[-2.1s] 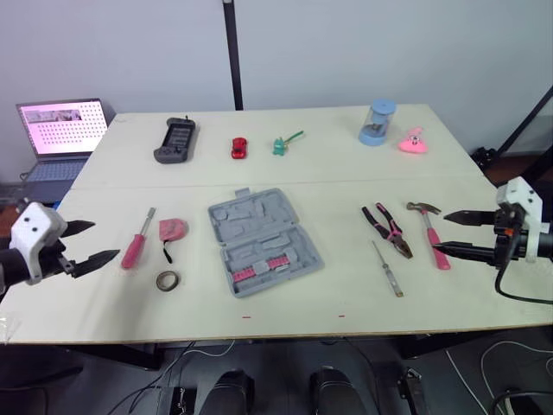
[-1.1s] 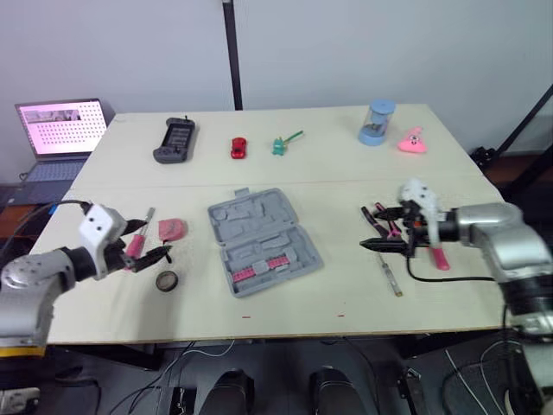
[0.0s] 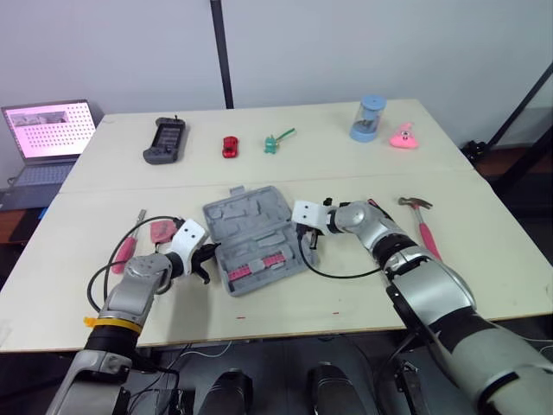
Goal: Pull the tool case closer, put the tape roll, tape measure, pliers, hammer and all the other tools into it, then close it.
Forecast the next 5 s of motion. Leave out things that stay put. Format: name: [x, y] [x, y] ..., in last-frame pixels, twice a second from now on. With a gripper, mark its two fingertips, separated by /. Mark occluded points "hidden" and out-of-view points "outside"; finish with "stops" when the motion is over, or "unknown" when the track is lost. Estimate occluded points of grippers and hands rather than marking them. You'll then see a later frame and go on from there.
grey plastic tool case: [260, 240] [265, 249] [268, 250] [274, 249] [282, 256] [285, 264] [289, 274] [292, 283] [293, 290] [295, 296] [295, 296]
left gripper: [218, 244]/[221, 245] [220, 246]/[224, 248] [222, 249]/[225, 251] [230, 246]/[233, 248] [238, 250]/[242, 252] [242, 256]/[246, 257] [244, 266]/[248, 268] [245, 275]/[248, 276] [245, 282]/[248, 284] [243, 288]/[246, 290] [225, 287]/[230, 291]
right gripper: [298, 226]/[296, 228] [307, 237]/[304, 239] [309, 235]/[306, 238] [309, 236]/[306, 239] [318, 246]/[314, 248] [323, 256]/[320, 258] [327, 265]/[323, 267] [329, 271]/[325, 274] [330, 278]/[327, 280] [334, 282]/[331, 284] [350, 274]/[346, 279]

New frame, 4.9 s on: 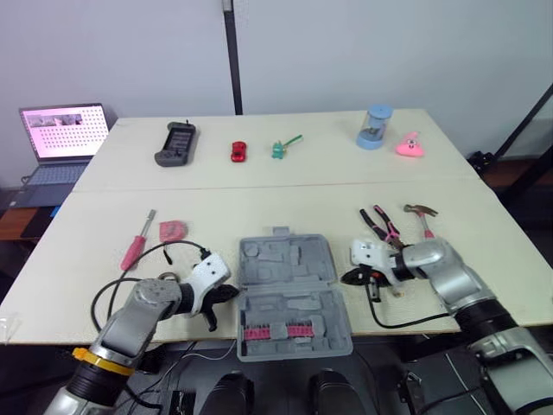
left gripper: [237, 289]/[239, 292] [178, 281]/[192, 287] [120, 273]/[145, 282] [61, 265]/[98, 278] [97, 271]/[132, 288] [135, 278]/[172, 290] [154, 279]/[189, 285] [161, 276]/[188, 280] [167, 274]/[187, 276] [170, 273]/[186, 275] [174, 271]/[185, 274]
right gripper: [343, 277]/[340, 280] [378, 263]/[370, 273] [412, 250]/[400, 266] [447, 237]/[429, 259] [365, 227]/[363, 262] [331, 223]/[338, 262] [329, 222]/[337, 260] [327, 220]/[335, 258] stops

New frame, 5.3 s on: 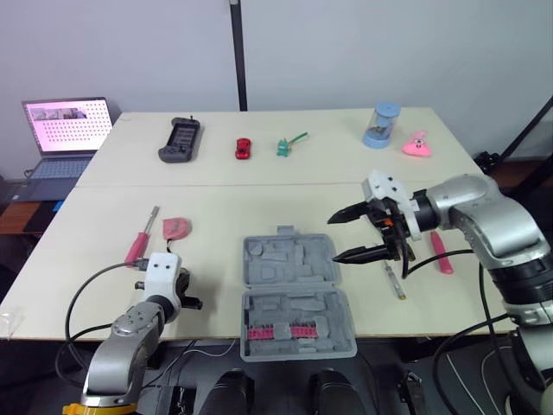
black tape roll: [179, 277] [190, 249] [251, 236] [254, 241] [257, 246] stops
left gripper: [176, 271]/[185, 273] [192, 245]/[199, 248] [253, 234]/[258, 239] [259, 241]/[264, 245] [263, 245]/[268, 249] [262, 240]/[267, 245] [261, 235]/[265, 242] [260, 237]/[265, 243] [261, 245]/[265, 249] [219, 239]/[232, 250] [119, 255]/[149, 270]
right gripper: [327, 222]/[332, 259] [325, 226]/[328, 263] [329, 233]/[325, 271] [330, 233]/[324, 271] [331, 233]/[323, 271] [330, 233]/[323, 271] [330, 233]/[322, 271] [330, 233]/[323, 270] [330, 231]/[324, 269] [358, 232]/[346, 266] [427, 243]/[406, 266]

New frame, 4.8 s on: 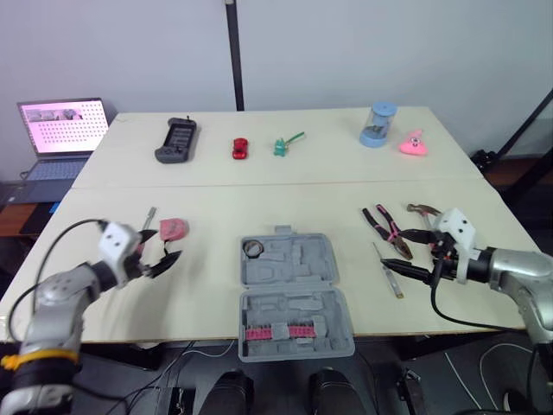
pink tape measure: [173, 229] [173, 229] [173, 229] [173, 229] [173, 229] [173, 229] [177, 228] [194, 235] [218, 250] [215, 282] [209, 294]
left gripper: [158, 231]/[182, 251] [61, 291]/[100, 298] [87, 281]/[126, 286] [133, 263]/[170, 266] [155, 244]/[193, 246] [153, 241]/[190, 242] [164, 239]/[180, 239] [187, 248]/[192, 248] [217, 265]/[221, 265] [204, 299]/[208, 300] [199, 310]/[203, 311]
right gripper: [397, 233]/[380, 261] [472, 259]/[445, 274] [415, 234]/[400, 261] [328, 203]/[329, 243] [306, 199]/[307, 239] [304, 194]/[303, 231] [303, 190]/[300, 228] [305, 189]/[300, 226] [308, 190]/[302, 227] [304, 193]/[297, 229] [303, 195]/[297, 232]

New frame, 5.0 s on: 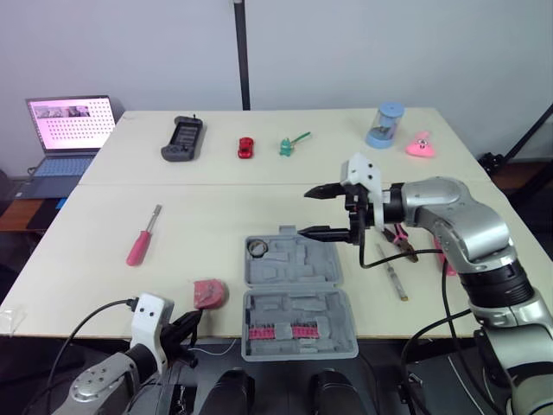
pink tape measure: [209, 294] [209, 296] [209, 297] [207, 297] [223, 284] [250, 262] [276, 239] [283, 245] [290, 244] [338, 247] [360, 276]
left gripper: [199, 310]/[203, 311] [186, 287]/[197, 306] [180, 269]/[194, 303] [198, 275]/[205, 311] [221, 265]/[226, 301] [248, 245]/[253, 279] [274, 224]/[280, 258] [281, 228]/[287, 263] [264, 224]/[271, 265] [229, 245]/[239, 286] [234, 258]/[244, 301]
right gripper: [303, 195]/[297, 232] [301, 205]/[298, 244] [300, 214]/[299, 255] [305, 222]/[304, 263] [304, 228]/[304, 262] [298, 232]/[302, 256] [293, 237]/[300, 249] [288, 242]/[293, 248] [296, 241]/[300, 246] [342, 244]/[347, 248] [364, 274]/[368, 277]

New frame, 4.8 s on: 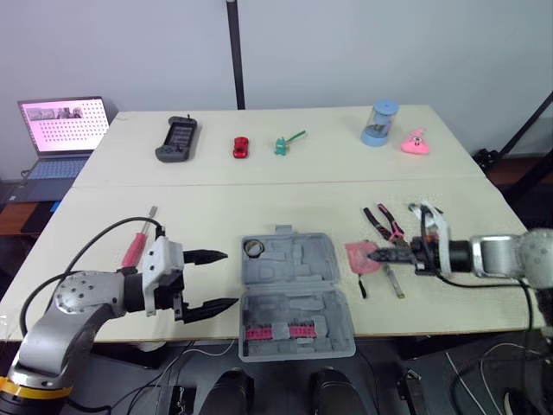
pink tape measure: [363, 257] [358, 292] [363, 291] [365, 290] [365, 290] [363, 290] [358, 273] [361, 278] [365, 296] [365, 294] [358, 268]
left gripper: [228, 256]/[239, 299] [239, 260]/[248, 304] [242, 261]/[249, 305] [244, 260]/[251, 304] [243, 263]/[250, 307] [239, 266]/[247, 309] [237, 267]/[245, 310] [235, 270]/[243, 313] [234, 268]/[241, 312] stops
right gripper: [366, 255]/[371, 258] [363, 289]/[367, 291] [377, 276]/[382, 279] [377, 272]/[383, 294] [366, 274]/[374, 313] [360, 276]/[366, 309] [356, 258]/[358, 288] [359, 262]/[362, 296] [363, 280]/[366, 318] [361, 279]/[360, 313] [353, 253]/[351, 284]

